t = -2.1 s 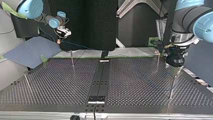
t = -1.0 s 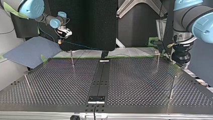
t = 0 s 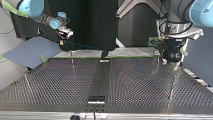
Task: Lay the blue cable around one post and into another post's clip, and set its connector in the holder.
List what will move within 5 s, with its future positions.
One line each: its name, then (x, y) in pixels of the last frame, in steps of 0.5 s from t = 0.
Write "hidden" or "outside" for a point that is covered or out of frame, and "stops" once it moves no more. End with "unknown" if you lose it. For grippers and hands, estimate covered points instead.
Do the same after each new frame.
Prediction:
robot's left gripper: (170, 66) (147, 64) (132, 54) (125, 44) (119, 40) (108, 35) (101, 39) (97, 47) (95, 54) (99, 57) (100, 50)

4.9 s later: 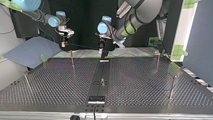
robot's left gripper: (100, 51) (101, 48) (102, 45) (103, 42) (101, 46) (102, 48) (102, 50) stops

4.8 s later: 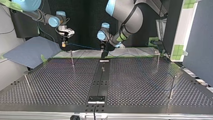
blue cable: (139, 63) (139, 63) (139, 63) (139, 63) (137, 62) (135, 62) (133, 61) (132, 61) (131, 61) stops
robot's left gripper: (102, 51) (102, 51) (102, 50) (102, 50) (97, 51) (90, 46) (87, 45) (86, 45) (83, 46) (82, 46) (82, 48)
robot's right gripper: (65, 44) (65, 45) (65, 44) (65, 44) (63, 44) (59, 44) (56, 46) (54, 48) (48, 52) (46, 51) (44, 51)

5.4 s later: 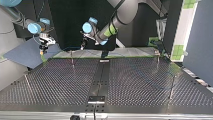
robot's left gripper: (82, 49) (83, 51) (84, 52) (85, 52) (85, 53) (86, 55) (86, 54) (84, 51) (82, 50) (83, 45) (84, 45)

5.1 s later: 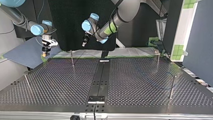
robot's left gripper: (84, 44) (84, 44) (84, 42) (84, 43) (88, 45) (92, 42) (95, 41) (99, 41) (103, 39) (110, 39) (117, 39)

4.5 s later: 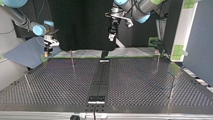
blue cable: (134, 62) (134, 62) (133, 62) (130, 62) (124, 63) (122, 63) (121, 63) (119, 63) (118, 63) stops
robot's left gripper: (110, 39) (117, 39) (121, 33) (123, 32) (123, 33) (124, 33) stops
robot's right gripper: (48, 55) (48, 56) (49, 60) (47, 61) (41, 61) (38, 60) (37, 61) (32, 64) (30, 65) (25, 66) (24, 68)

